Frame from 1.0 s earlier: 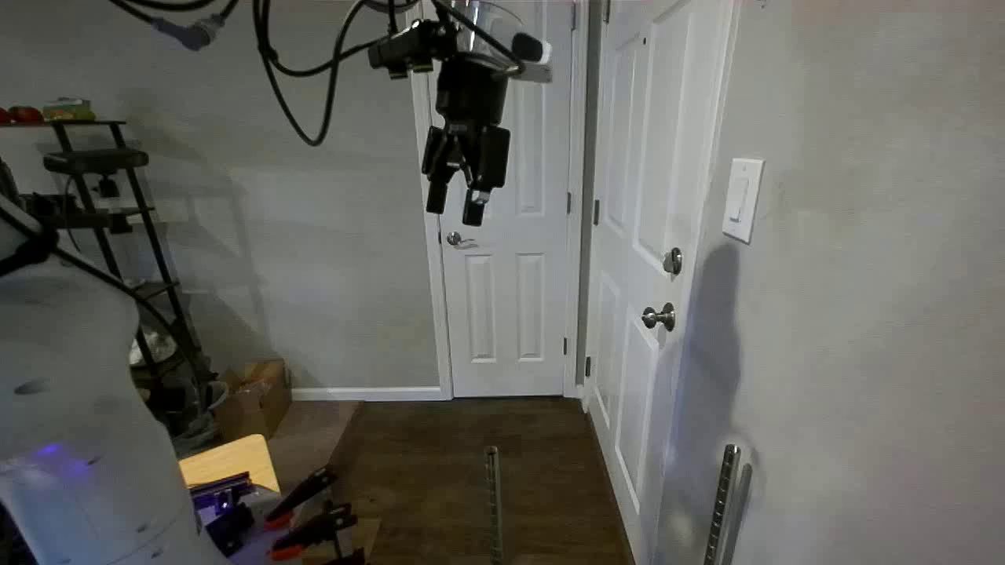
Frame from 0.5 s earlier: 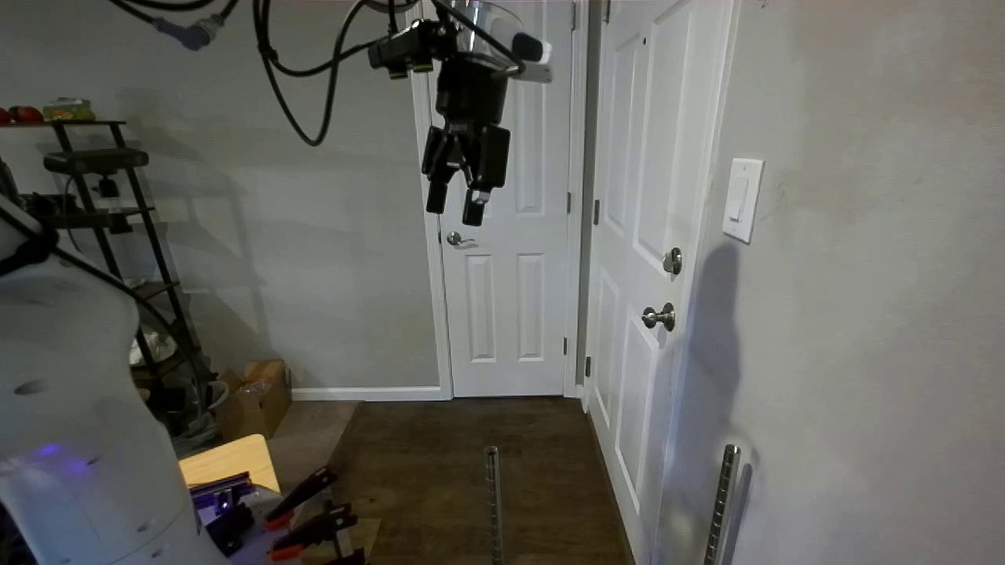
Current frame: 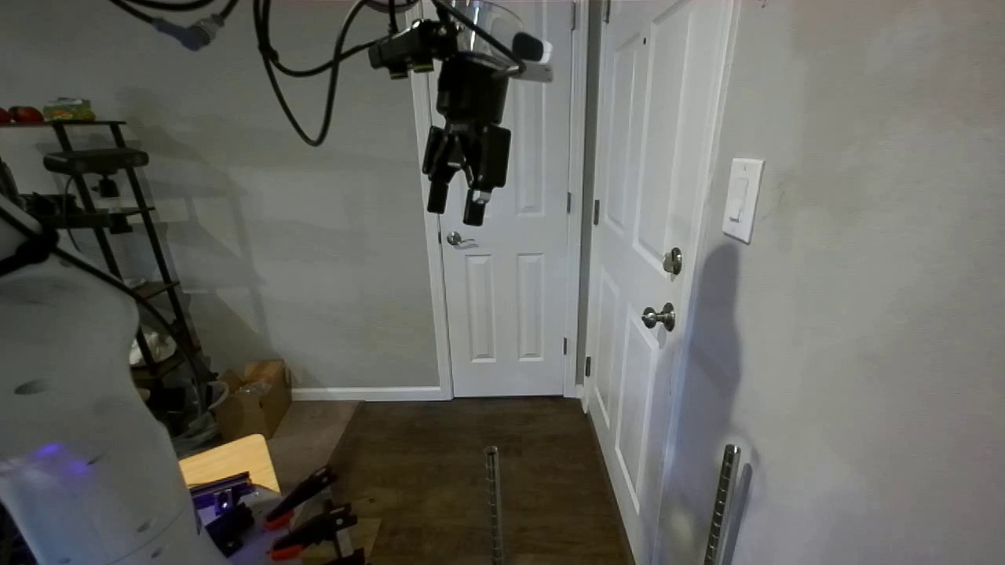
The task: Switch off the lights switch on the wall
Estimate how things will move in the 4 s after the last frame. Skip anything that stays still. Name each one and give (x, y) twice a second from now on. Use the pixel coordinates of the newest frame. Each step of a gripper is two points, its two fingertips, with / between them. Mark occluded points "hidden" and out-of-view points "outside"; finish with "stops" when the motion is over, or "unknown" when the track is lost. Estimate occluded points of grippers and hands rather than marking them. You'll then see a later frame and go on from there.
black robot gripper: (435, 210)/(473, 223) (473, 233)/(502, 242) (550, 263)/(564, 266) (601, 258)/(608, 257) (624, 249)/(631, 248) (647, 240)/(654, 239) (671, 231)/(677, 230) (698, 221)/(703, 220) (717, 217)/(723, 215)

